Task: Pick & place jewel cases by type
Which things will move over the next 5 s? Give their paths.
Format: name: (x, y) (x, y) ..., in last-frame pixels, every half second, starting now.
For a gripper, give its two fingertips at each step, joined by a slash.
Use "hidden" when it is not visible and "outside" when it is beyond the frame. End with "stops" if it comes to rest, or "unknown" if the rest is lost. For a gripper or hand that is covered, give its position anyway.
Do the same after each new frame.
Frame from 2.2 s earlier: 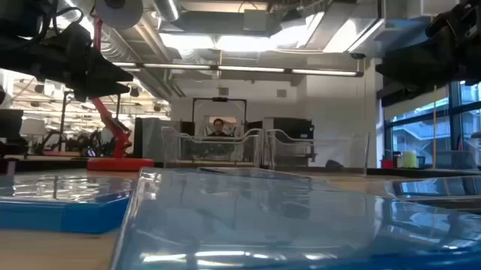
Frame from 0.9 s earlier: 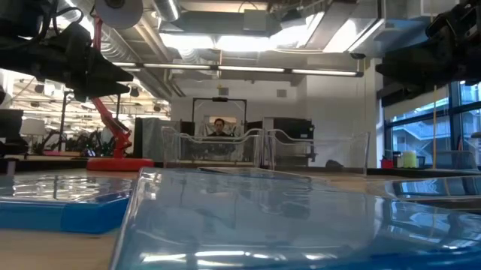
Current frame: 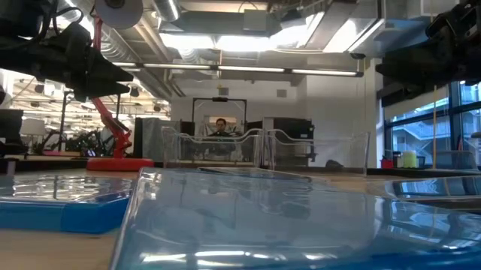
robot's left gripper: (131, 91)/(134, 81) (131, 91)/(134, 81) (131, 91)/(134, 81) (133, 83)/(137, 64) (143, 72)/(145, 51) (181, 61)/(182, 38) (255, 51)/(251, 34) (312, 76)/(309, 61) (331, 127)/(330, 117) (347, 145)/(348, 137) (357, 167)/(362, 162)
robot's right gripper: (384, 59)/(375, 70) (384, 59)/(375, 70) (383, 61)/(375, 68) (382, 53)/(374, 69) (373, 61)/(371, 77) (372, 60)/(371, 78) (373, 52)/(372, 69) (364, 26)/(367, 43) (368, 16)/(378, 36) (477, 16)/outside outside

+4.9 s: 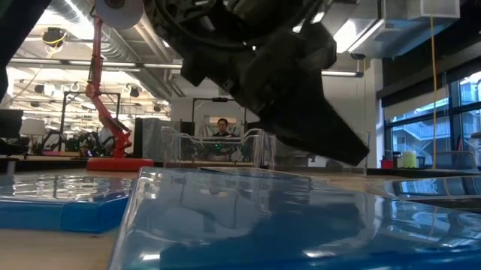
clear and black CD jewel case: (449, 191) (449, 191) (449, 191) (449, 189) (448, 184) (447, 174) (443, 151) (441, 150) (436, 147) (419, 138) (386, 109)
robot's left gripper: (358, 162)/(363, 156) (365, 164)/(370, 160) (382, 192)/(392, 191) (379, 196)/(388, 196) (375, 196)/(384, 195) (375, 196)/(384, 195) (375, 196)/(384, 195) (375, 196)/(383, 195) (376, 193)/(384, 193) (334, 115)/(337, 109) (301, 24)/(304, 9)
robot's right gripper: outside outside outside outside outside (457, 117)/outside (438, 110)/(470, 135) (472, 128)/outside (474, 128)/outside (454, 124)/(461, 130) (390, 94)/(393, 96)

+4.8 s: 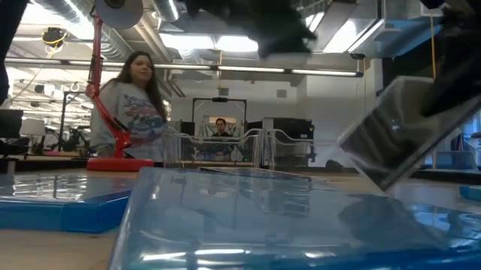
clear and black CD jewel case: (402, 129) (362, 79) (355, 51) (340, 59) (323, 81) (307, 113) (304, 136) (306, 145) (308, 149) stops
robot's left gripper: (312, 49)/(316, 37) (277, 29)/(278, 13) (236, 28)/(238, 11) outside outside outside (187, 2)/outside (187, 2)/outside (187, 5)/outside stops
robot's right gripper: (416, 111)/(420, 115) (367, 67)/(369, 69) (361, 47)/(363, 48) (345, 53)/(347, 54) (325, 76)/(326, 77) (311, 107)/(312, 108) (312, 129)/(313, 131) (313, 139)/(315, 140) stops

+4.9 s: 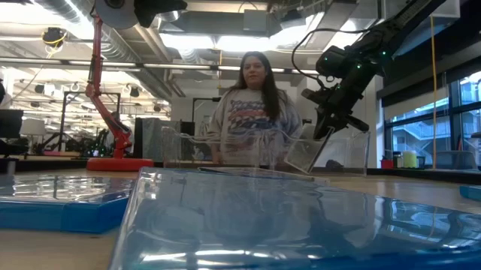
clear and black CD jewel case: (307, 149) (310, 149) (313, 149) (310, 148) (314, 151) (325, 172) stops
robot's left gripper: (187, 5)/outside (187, 5)/outside (187, 5)/outside (187, 6)/outside (185, 11)/outside (184, 14)/outside (184, 14)/outside (185, 16)/outside (187, 30)/outside (139, 75)/(146, 39) (137, 67)/(167, 15)
robot's right gripper: (314, 140)/(317, 142) (313, 140)/(320, 143) (317, 142)/(324, 145) (313, 132)/(320, 135) (321, 135)/(328, 137) (327, 137)/(334, 138) (317, 122)/(323, 125) (290, 69)/(293, 76) (290, 60)/(293, 70) (304, 68)/(305, 79) (326, 41)/(329, 59)

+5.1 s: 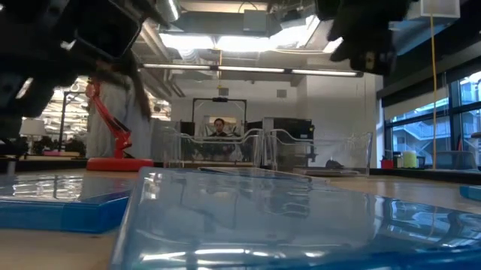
blue Blu-ray case: (289, 224) (289, 224) (289, 224) (289, 224) (301, 224) (328, 222) (301, 150) (312, 120) (361, 66) (277, 11) (218, 28)
blue Blu-ray case: (53, 201) (53, 201) (53, 201) (53, 201) (55, 201) (76, 196) (86, 194) stops
robot's left gripper: (124, 82)/(158, 28) (86, 94)/(131, 38) (57, 202)/(130, 149) (100, 185)/(174, 125) (145, 264)/(227, 192) (198, 233)/(258, 173) (235, 199)/(277, 149) (268, 147)/(276, 135) (281, 46)/(283, 42) outside (214, 16)/(214, 15)
robot's right gripper: (335, 41)/(338, 60) (368, 81)/(372, 98) (384, 141)/(387, 156) (394, 190)/(396, 199) (386, 184)/(389, 195) (380, 176)/(383, 189) (393, 211)/(395, 224) (397, 206)/(396, 219) (379, 146)/(380, 155) (346, 79)/(348, 88) (314, 62)/(318, 72)

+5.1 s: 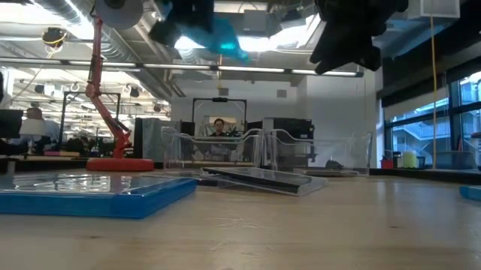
blue Blu-ray case: (206, 32) (204, 77) (210, 117) (210, 125) (210, 133) (210, 135) (213, 137) (216, 140) (217, 141) (218, 147) (219, 152)
robot's left gripper: (211, 32)/(211, 31) (212, 80)/(213, 79) (218, 117)/(219, 116) (218, 123)/(218, 122) (218, 131)/(218, 130) (217, 132)/(217, 131) (216, 133)/(218, 129) (215, 133)/(218, 128) (214, 132)/(217, 125) (216, 135)/(220, 127) (222, 138)/(227, 130)
robot's right gripper: (312, 64)/(317, 73) (303, 75)/(309, 82) (308, 79)/(312, 86) (312, 83)/(316, 89) stops

